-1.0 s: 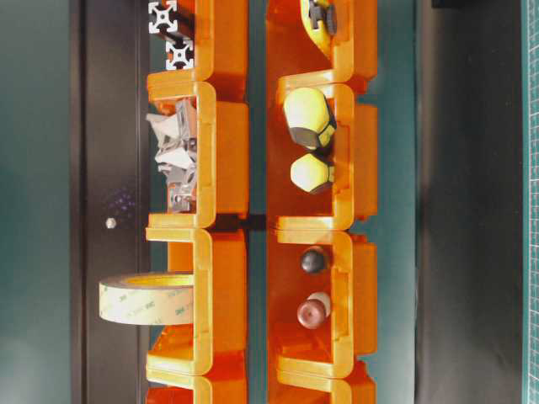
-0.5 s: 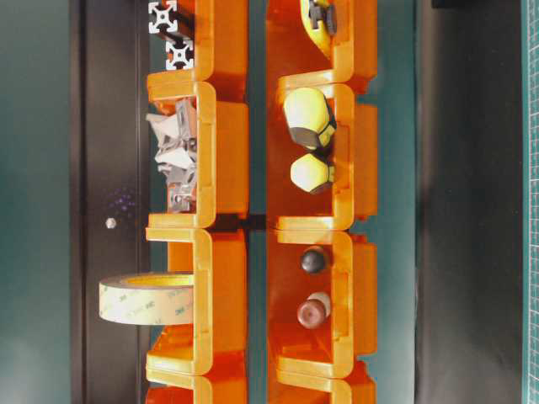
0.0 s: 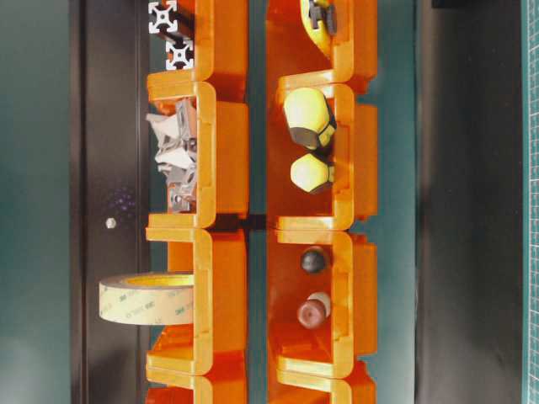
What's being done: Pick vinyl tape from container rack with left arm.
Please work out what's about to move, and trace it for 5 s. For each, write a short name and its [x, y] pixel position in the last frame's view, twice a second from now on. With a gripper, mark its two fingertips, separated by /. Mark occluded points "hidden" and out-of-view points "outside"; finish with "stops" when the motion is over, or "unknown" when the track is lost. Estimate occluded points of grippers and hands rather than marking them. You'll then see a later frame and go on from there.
red vinyl tape roll: [179, 401] [179, 401] [179, 401] [179, 401] [160, 400] [51, 398] hidden hidden [515, 324] hidden hidden
black gripper: outside outside outside outside outside outside outside outside [524, 354]/[537, 385] [508, 341]/[516, 365] [491, 328]/[492, 343]

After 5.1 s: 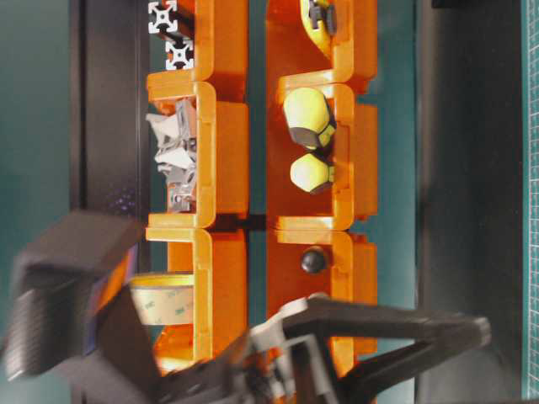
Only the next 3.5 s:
black gripper: [487, 325]/[487, 338] [383, 376]/[383, 391] outside outside outside outside outside outside

